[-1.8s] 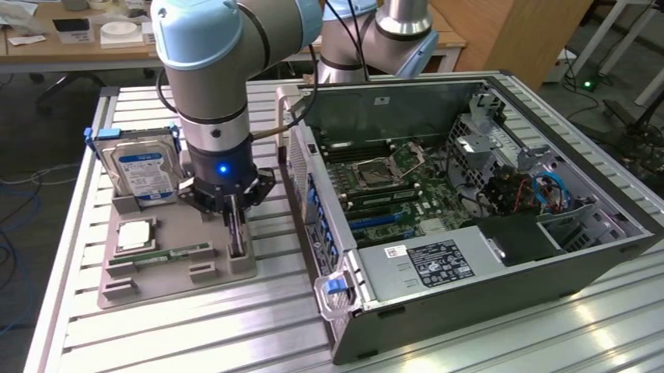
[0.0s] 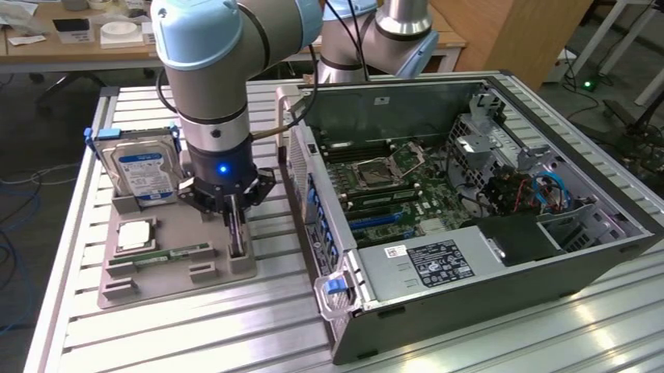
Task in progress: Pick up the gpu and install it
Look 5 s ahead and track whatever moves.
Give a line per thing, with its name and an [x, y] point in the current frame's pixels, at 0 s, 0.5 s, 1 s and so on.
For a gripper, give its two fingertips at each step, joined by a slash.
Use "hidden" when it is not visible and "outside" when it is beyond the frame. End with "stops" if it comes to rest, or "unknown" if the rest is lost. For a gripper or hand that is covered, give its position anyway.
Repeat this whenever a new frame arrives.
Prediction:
black graphics card: [234, 226] [233, 220] [232, 214] [231, 209] [230, 202] [228, 195] [227, 186] [225, 178] [223, 169] [222, 158] [220, 147]
gripper: [241, 220]/[229, 222] [240, 216]/[228, 218] [239, 209]/[227, 211] [238, 202]/[226, 204] [237, 195]/[224, 197] [236, 188]/[223, 190] [235, 180]/[222, 182] [234, 172]/[220, 174] [233, 163]/[219, 165] [231, 152]/[217, 154] [230, 141]/[214, 143]

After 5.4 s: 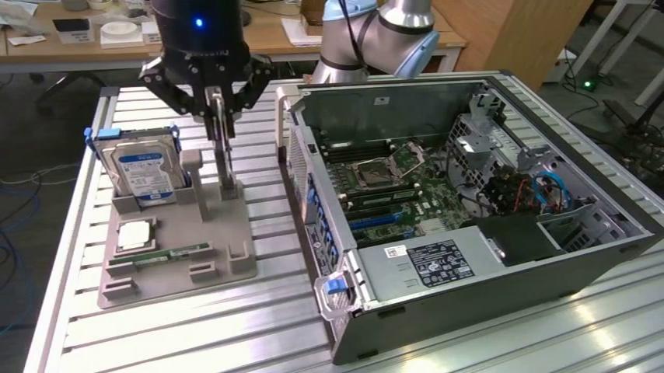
black graphics card: [219, 138] [217, 124] [215, 110] [214, 99] [213, 96] [214, 94] [219, 94] [226, 93] [232, 93] [238, 92] [242, 92]
gripper: [229, 133]/[213, 134] [227, 120]/[211, 121] [226, 110]/[209, 111] [224, 100]/[207, 102] [224, 96]/[207, 98] [224, 96]/[207, 97] [230, 96]/[213, 97] [237, 96]/[220, 97] [242, 95]/[225, 96] [246, 95]/[230, 96] [249, 95]/[233, 96]

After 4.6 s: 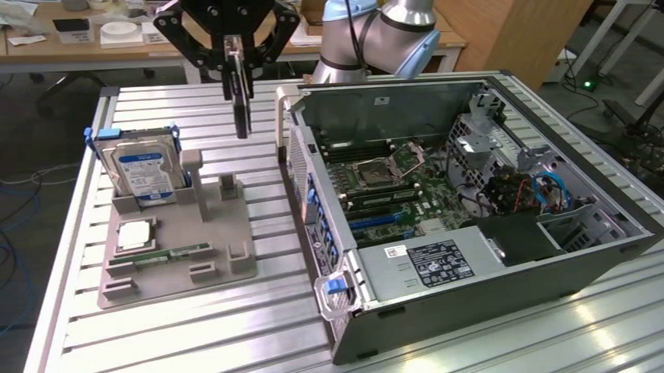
black graphics card: [239, 92] [242, 92] [246, 92] [250, 91] [256, 91] [262, 91] [268, 90] [273, 90] [278, 90] [282, 90] [286, 89]
gripper: [247, 95]/[230, 96] [250, 95]/[233, 96] [254, 94]/[237, 95] [257, 94]/[241, 95] [262, 94]/[246, 95] [266, 94]/[250, 95] [272, 93]/[256, 94] [277, 93]/[261, 94] [281, 93]/[265, 94] [286, 93]/[270, 94] [290, 92]/[274, 93]

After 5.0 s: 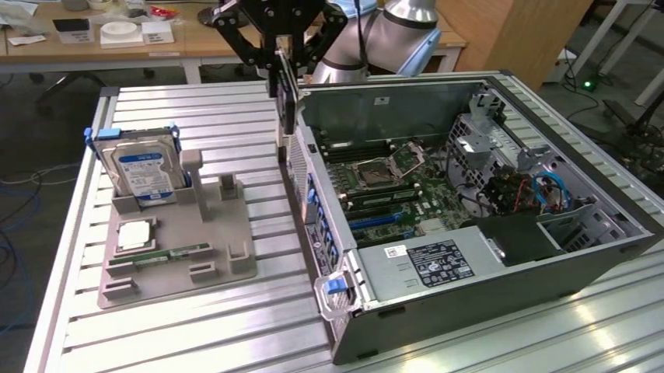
black graphics card: [286, 89] [291, 89] [295, 89] [300, 89] [306, 89] [311, 88] [316, 88] [322, 88] [327, 88] [331, 88] [336, 88]
gripper: [290, 92]/[274, 93] [293, 92]/[278, 93] [297, 92]/[281, 93] [301, 92]/[286, 93] [306, 92]/[291, 93] [311, 92]/[296, 93] [316, 91]/[301, 92] [321, 91]/[307, 92] [326, 91]/[311, 92] [330, 91]/[315, 92] [333, 90]/[319, 91]

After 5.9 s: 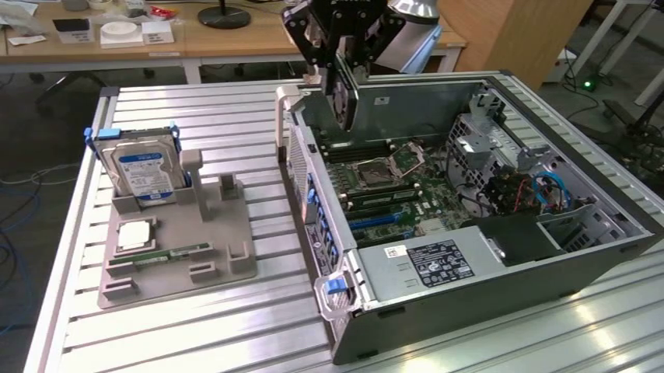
black graphics card: [344, 87] [349, 87] [354, 87] [359, 86] [365, 86] [371, 86] [376, 85] [381, 85] [386, 85] [390, 85] [395, 85]
gripper: [342, 90]/[328, 91] [347, 90]/[333, 91] [351, 90]/[337, 91] [356, 90]/[342, 91] [361, 90]/[348, 90] [366, 89]/[353, 90] [372, 89]/[359, 90] [377, 89]/[364, 90] [382, 89]/[368, 90] [386, 89]/[373, 89] [390, 88]/[377, 89]

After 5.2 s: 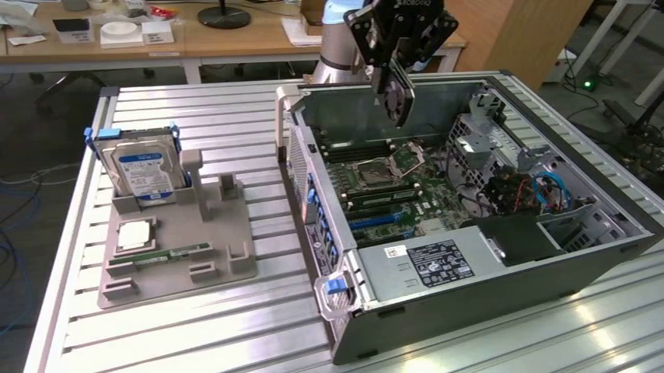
black graphics card: [396, 85] [401, 85] [404, 84] [408, 84] [413, 84] [420, 84] [426, 84] [433, 86] stops
gripper: [391, 88]/[378, 89] [394, 88]/[381, 89] [398, 88]/[385, 89] [401, 88]/[389, 89] [407, 88]/[395, 89] [414, 88]/[401, 89] [420, 88]/[408, 89] [428, 88]/[416, 89] stops

